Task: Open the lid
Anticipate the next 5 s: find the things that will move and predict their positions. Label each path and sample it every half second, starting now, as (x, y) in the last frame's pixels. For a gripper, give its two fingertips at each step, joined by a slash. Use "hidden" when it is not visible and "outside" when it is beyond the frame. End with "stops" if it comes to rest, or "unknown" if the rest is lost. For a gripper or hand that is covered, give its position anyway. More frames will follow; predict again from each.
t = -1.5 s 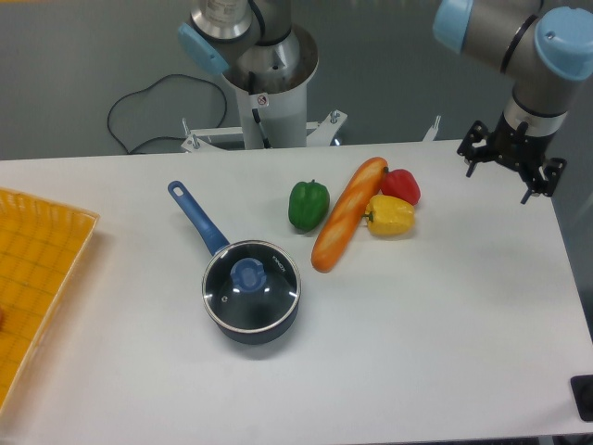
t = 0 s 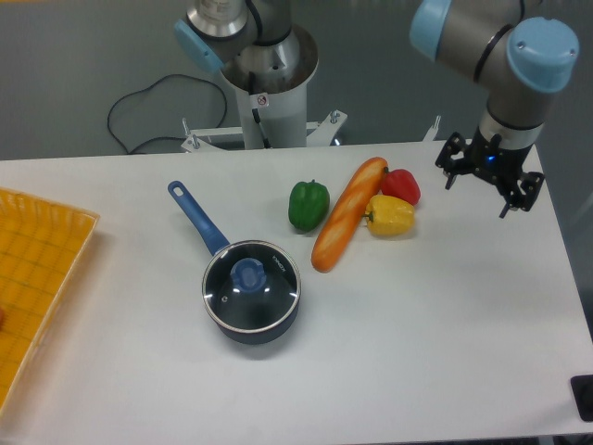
gripper: (504, 211)/(453, 185) (481, 218)/(430, 193) (448, 213)/(397, 193) (389, 233)/(340, 211) (335, 264)/(303, 226) (310, 263)/(288, 222) (283, 279)/(263, 238) (278, 289)/(257, 249) (273, 293)/(253, 252) (267, 295)/(247, 255) (261, 294)/(244, 259)

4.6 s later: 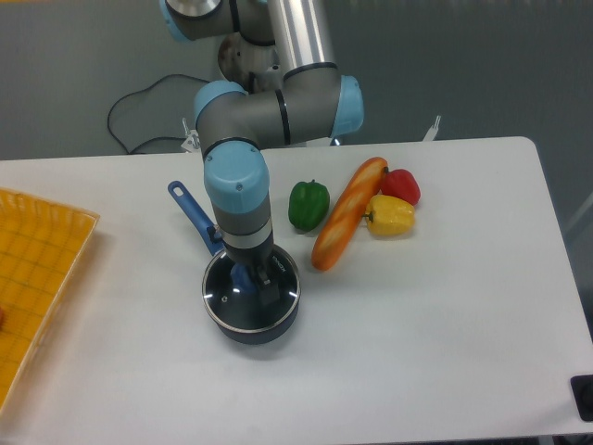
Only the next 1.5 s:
gripper: (265, 295)/(245, 255) (259, 293)/(243, 261) (257, 290)/(246, 268) (260, 291)/(251, 272)

